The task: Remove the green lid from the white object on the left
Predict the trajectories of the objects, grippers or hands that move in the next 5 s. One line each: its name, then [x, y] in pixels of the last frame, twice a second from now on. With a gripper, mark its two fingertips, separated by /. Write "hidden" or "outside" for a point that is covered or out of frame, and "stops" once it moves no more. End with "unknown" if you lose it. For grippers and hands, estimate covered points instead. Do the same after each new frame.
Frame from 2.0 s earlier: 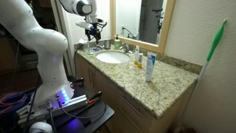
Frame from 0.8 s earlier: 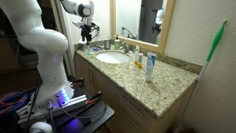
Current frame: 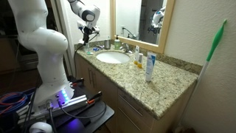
gripper: [85, 45]/[84, 41] [85, 47]/[85, 43] [85, 51]/[87, 47] [86, 52]/[87, 48] [86, 54]/[88, 50] [87, 54]/[89, 51] [87, 54]/[89, 51] [87, 55]/[89, 52] [87, 55]/[89, 52] [87, 55]/[88, 53] [87, 54]/[87, 54]

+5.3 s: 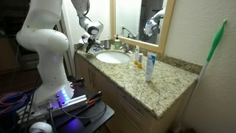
gripper: [87, 53]/[87, 53] [86, 52]/[86, 50] [88, 50]/[86, 48] [91, 52]/[87, 50] [91, 53]/[87, 51] [91, 54]/[87, 52] [90, 54]/[88, 53] [89, 54]/[89, 54] [88, 53]/[88, 53] [89, 53]/[87, 52] [90, 53]/[87, 51]

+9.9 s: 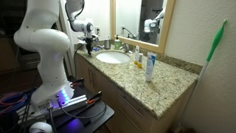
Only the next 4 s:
gripper: [90, 54]/[89, 54] [91, 54]/[88, 52] [91, 54]/[88, 53] [91, 54]/[88, 52] [90, 54]/[89, 53] [90, 54]/[89, 53] [87, 51]/[86, 50] [86, 53]/[85, 52] [86, 54]/[84, 53]

